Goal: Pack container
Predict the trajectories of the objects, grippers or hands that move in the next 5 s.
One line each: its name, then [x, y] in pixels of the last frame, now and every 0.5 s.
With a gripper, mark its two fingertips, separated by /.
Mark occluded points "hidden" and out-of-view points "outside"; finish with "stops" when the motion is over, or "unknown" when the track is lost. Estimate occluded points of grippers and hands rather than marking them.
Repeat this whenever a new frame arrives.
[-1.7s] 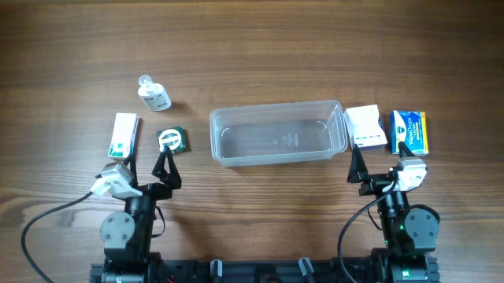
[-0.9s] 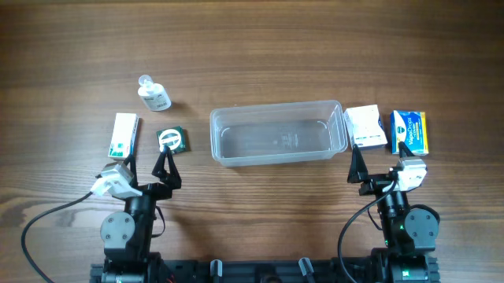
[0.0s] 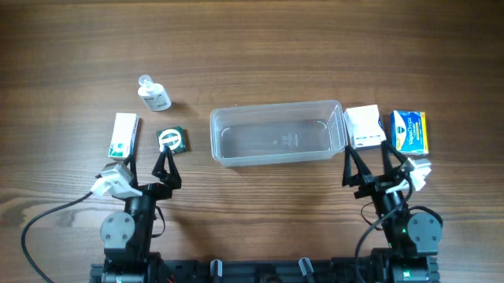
white packet: [365, 127] [365, 127] [365, 127] [367, 126] [369, 126] [350, 124] [319, 121] [317, 126] [315, 132] stops
robot's right gripper: [348, 149]/[380, 143] [352, 115]/[389, 117] [362, 100]/[399, 108] [347, 126]/[382, 128] [353, 135]/[381, 138] [357, 103]/[383, 104] [309, 128]/[333, 130] [302, 137]/[339, 138] [319, 109]/[344, 109] [427, 103]/[466, 124] [398, 121]/[433, 133]

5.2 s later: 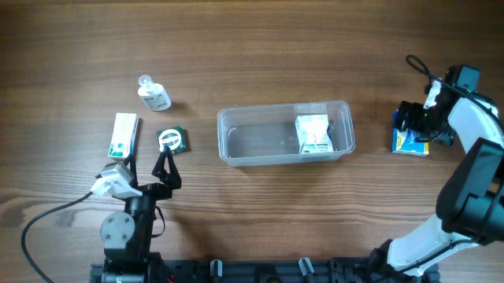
clear plastic container: [286, 134] [286, 134] [286, 134] [286, 134] [286, 134] [286, 134] [291, 134] [300, 134] stops
white packet: [314, 134] [314, 134] [314, 134] [314, 134] [314, 134] [314, 134] [328, 134] [335, 134] stops
blue and yellow VapoDrops box: [410, 133] [401, 126] [352, 121] [295, 124] [286, 132] [287, 136] [298, 136] stops
robot's right gripper: [396, 124]/[430, 135] [399, 130]/[423, 141] [335, 125]/[365, 127] [273, 126]/[300, 126] [271, 136]/[308, 136] [267, 134]/[267, 134] [279, 139]/[279, 139] [296, 112]/[299, 112] [337, 135]/[337, 135] [333, 126]/[334, 126] [368, 120]/[417, 118]

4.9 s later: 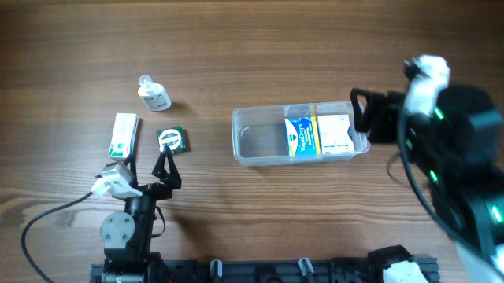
long white and green box: [124, 136] [124, 136] [124, 136] [124, 136] [124, 136] [124, 136] [124, 136] [118, 135] [149, 113] [219, 111] [265, 135]
robot's left gripper: [133, 155]/[166, 148] [128, 151]/[162, 144] [95, 136]/[136, 116] [60, 122]/[104, 94] [90, 130]/[129, 120] [94, 128]/[132, 127] [102, 133]/[137, 135] [116, 138]/[130, 136] [117, 106]/[134, 103] [265, 106]/[280, 116] [265, 120]/[271, 135]
robot's right gripper: [354, 99]/[392, 100] [411, 186]/[466, 180] stops

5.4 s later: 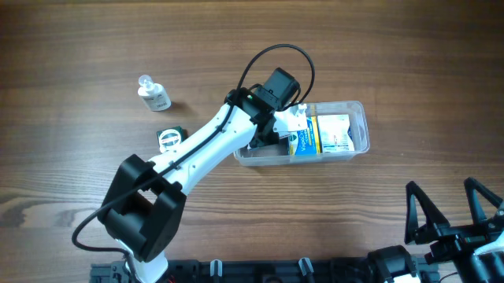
dark green box with round logo: [172, 141] [172, 141] [172, 141] hidden hidden [172, 141] [172, 141] [182, 137] [235, 116] [279, 124] [299, 126]
robot's left gripper: [265, 117]/[267, 136] [301, 118]/[309, 136] [287, 124]/[297, 137] [242, 113]/[267, 128] [157, 128]/[201, 120] [155, 140]/[192, 130] [162, 146]/[196, 137] [171, 148]/[190, 144] [223, 117]/[245, 123] [270, 129]/[290, 136] [290, 125]/[309, 128]

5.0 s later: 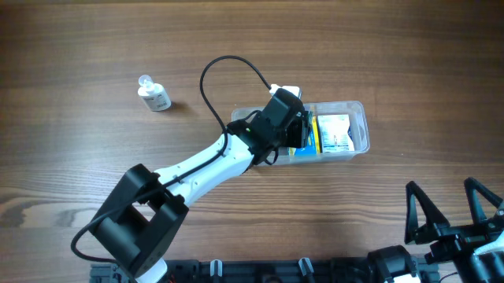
small white bottle: [154, 94] [154, 94] [154, 94] [154, 94] [154, 94] [163, 97] [206, 113] [240, 126] hidden hidden hidden
robot's left gripper: [290, 125]/[309, 128] [289, 125]/[316, 128] [196, 80]/[231, 75] [124, 81]/[160, 76] [133, 77]/[159, 76] [140, 77]/[153, 77] [180, 82]/[191, 85] [242, 114]/[252, 118] [270, 134]/[279, 136] [268, 120]/[293, 129] [218, 102]/[266, 116]

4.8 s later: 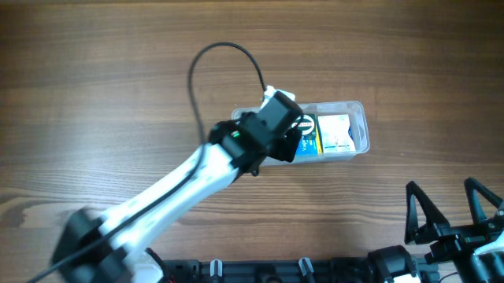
robot's left gripper: [260, 126]/[293, 138] [114, 140]/[170, 135] [133, 153]/[185, 151] [126, 150]/[170, 148] [143, 156]/[180, 155] stops
robot's right gripper: [410, 188]/[465, 182] [410, 188]/[465, 182] [410, 188]/[465, 182] [410, 188]/[465, 182] [410, 188]/[465, 182] [410, 188]/[465, 182] [410, 190]/[465, 187] [381, 138]/[425, 144] [370, 144]/[409, 147] stops

